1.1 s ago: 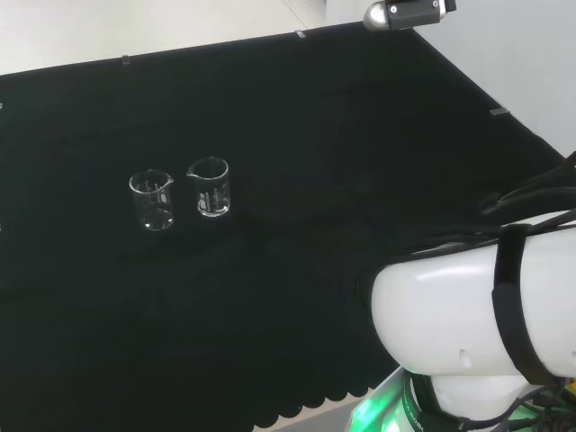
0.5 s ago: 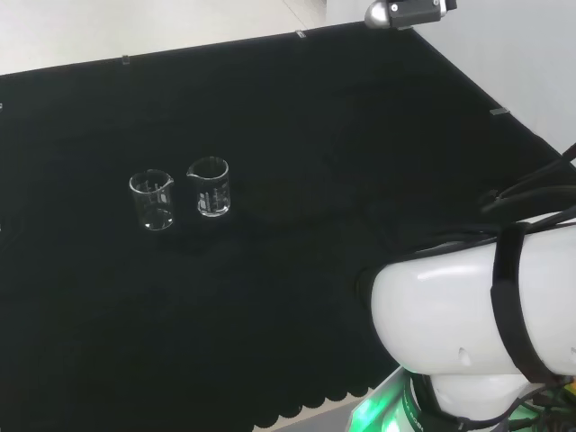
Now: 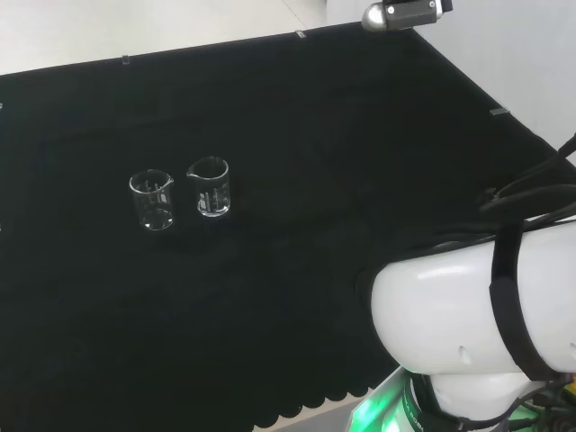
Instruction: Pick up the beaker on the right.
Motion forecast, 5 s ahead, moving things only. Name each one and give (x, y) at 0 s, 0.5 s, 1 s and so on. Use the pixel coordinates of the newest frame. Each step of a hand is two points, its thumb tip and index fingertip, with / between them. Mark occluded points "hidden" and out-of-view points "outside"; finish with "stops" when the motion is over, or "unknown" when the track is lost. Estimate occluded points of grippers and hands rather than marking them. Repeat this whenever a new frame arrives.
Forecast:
black and white robot hand: outside outside outside (299, 47)/(307, 8) (294, 77)/(295, 29) (287, 96)/(286, 50) (273, 123)/(271, 79) (264, 141)/(259, 97) (257, 158)/(249, 112) (250, 167)/(239, 123) (242, 175)/(230, 132)

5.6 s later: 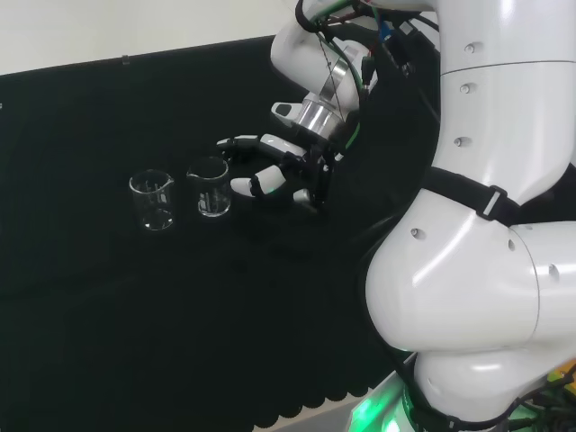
black and white robot hand: (233, 184)/(219, 143) (226, 188)/(213, 145) (220, 192)/(207, 148) (213, 195)/(202, 149) (209, 193)/(199, 147) (205, 193)/(195, 148) (202, 195)/(192, 152) (200, 194)/(191, 158) (197, 193)/(192, 166) (196, 191)/(196, 166) (196, 189)/(198, 163)

